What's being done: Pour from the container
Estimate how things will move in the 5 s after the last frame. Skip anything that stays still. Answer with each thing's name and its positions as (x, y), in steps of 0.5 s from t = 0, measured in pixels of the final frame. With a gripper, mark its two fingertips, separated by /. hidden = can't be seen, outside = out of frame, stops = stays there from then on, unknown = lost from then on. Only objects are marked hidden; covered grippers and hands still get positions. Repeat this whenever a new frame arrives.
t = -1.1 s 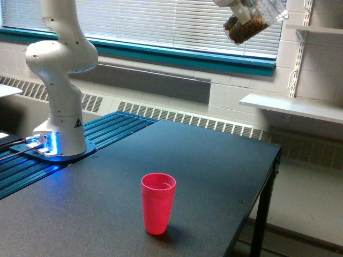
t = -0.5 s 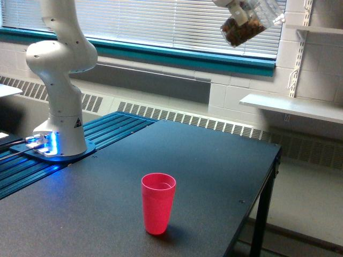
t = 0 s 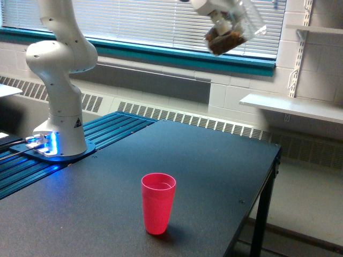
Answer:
clear plastic container: (236, 28) (209, 48) (186, 68) (171, 89) (165, 106) (161, 119) (157, 131) (155, 137) (153, 140) stops
brown almonds: (225, 42) (197, 60) (178, 76) (167, 94) (160, 110) (156, 122) (153, 134) (152, 144) (151, 147) (150, 149) (152, 173)
gripper: (231, 34)/(232, 34) (203, 55)/(205, 55) (180, 73)/(183, 73) (164, 94)/(167, 94) (157, 110)/(160, 110) (154, 121)/(157, 120) (150, 130)/(153, 129) (148, 137)/(151, 136) (147, 139)/(150, 139) stops

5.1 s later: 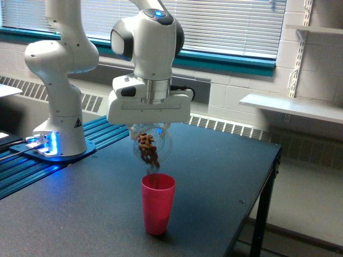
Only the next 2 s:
clear plastic container: (152, 141) (152, 140) (151, 139) (150, 138) (148, 126)
brown almonds: (153, 179) (155, 204) (156, 217) (156, 222) (156, 222)
gripper: (145, 138)/(148, 138) (145, 135)/(148, 135) (145, 134)/(149, 134) (144, 134)/(147, 134) (143, 124)/(146, 124)

